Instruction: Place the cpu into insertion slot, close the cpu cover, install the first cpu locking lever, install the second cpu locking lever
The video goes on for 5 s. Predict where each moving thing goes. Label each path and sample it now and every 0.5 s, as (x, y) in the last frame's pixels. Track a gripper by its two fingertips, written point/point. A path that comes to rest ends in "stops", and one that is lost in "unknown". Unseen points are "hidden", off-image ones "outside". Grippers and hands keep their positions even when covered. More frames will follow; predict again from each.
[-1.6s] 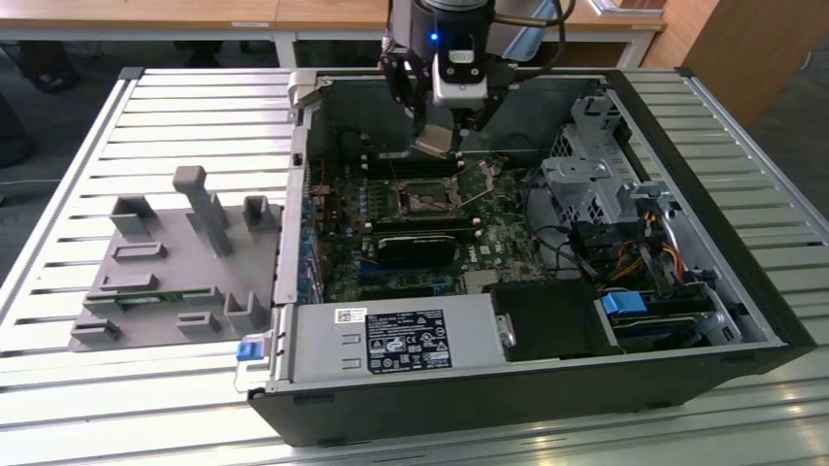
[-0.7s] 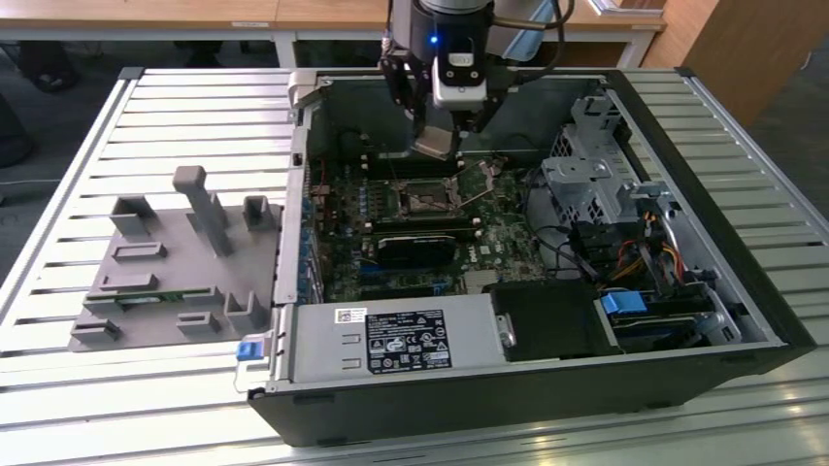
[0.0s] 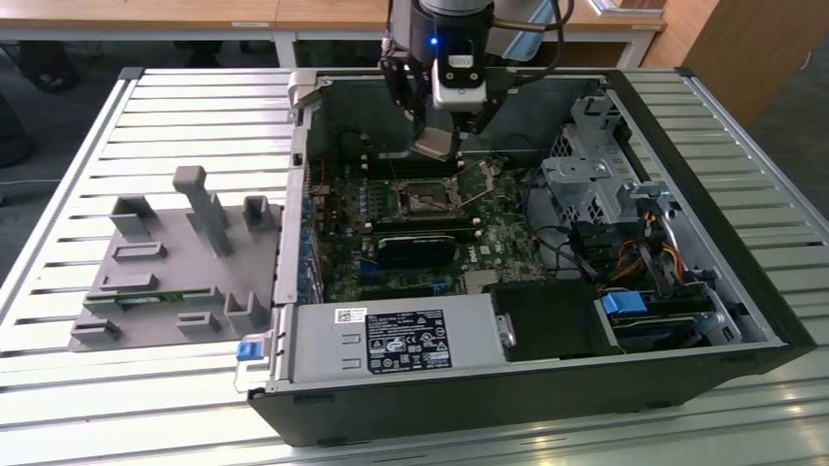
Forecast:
silver square CPU: (434, 145) (434, 145) (434, 145) (434, 146) (434, 149) (433, 151) (433, 154) (433, 157) (432, 160) (431, 164) (431, 168)
gripper: (457, 172)/(424, 160) (456, 173)/(424, 161) (456, 174)/(424, 162) (456, 175)/(424, 163) (456, 175)/(424, 164) (455, 177)/(423, 166) (455, 181)/(423, 169) (454, 186)/(425, 172) (454, 190)/(427, 175) (454, 195)/(428, 178) (453, 200)/(430, 181)

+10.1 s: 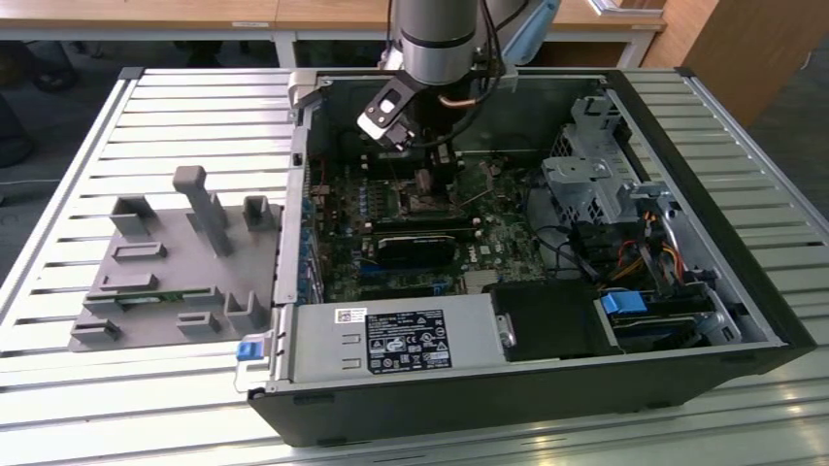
gripper: (441, 212)/(435, 189) (439, 215)/(435, 191) (435, 218)/(431, 194) (434, 220)/(429, 196) (433, 221)/(429, 197) (433, 222)/(429, 199) stops

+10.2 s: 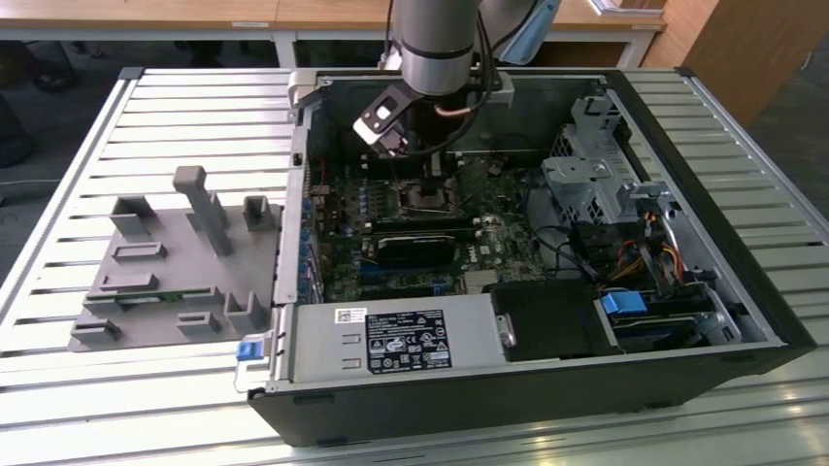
gripper: (433, 215)/(431, 208) (432, 210)/(432, 210) (432, 209)/(432, 209) (432, 207)/(432, 207) (432, 206)/(432, 205) (432, 203)/(432, 203) (432, 199)/(432, 199) (432, 194)/(432, 194) (433, 189)/(433, 189) (433, 181)/(433, 181) (434, 172)/(434, 172)

